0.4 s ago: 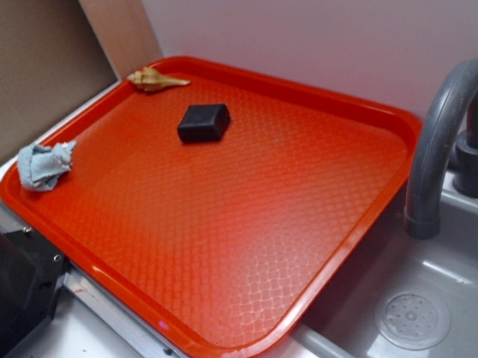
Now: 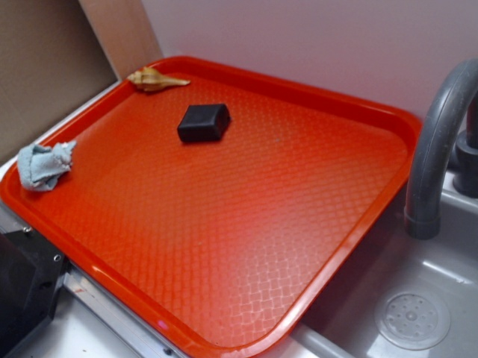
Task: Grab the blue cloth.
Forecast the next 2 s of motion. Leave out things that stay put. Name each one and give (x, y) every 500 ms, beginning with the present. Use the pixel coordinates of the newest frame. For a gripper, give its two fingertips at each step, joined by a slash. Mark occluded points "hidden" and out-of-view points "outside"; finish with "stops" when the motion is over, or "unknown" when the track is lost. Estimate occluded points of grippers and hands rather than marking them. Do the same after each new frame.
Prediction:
light blue cloth: (44, 166) (44, 166) (44, 166) (46, 152) (48, 138)
black robot gripper: outside (73, 122)/(63, 112) (49, 179)/(44, 167) (49, 162)/(43, 152) (50, 145)/(42, 136)

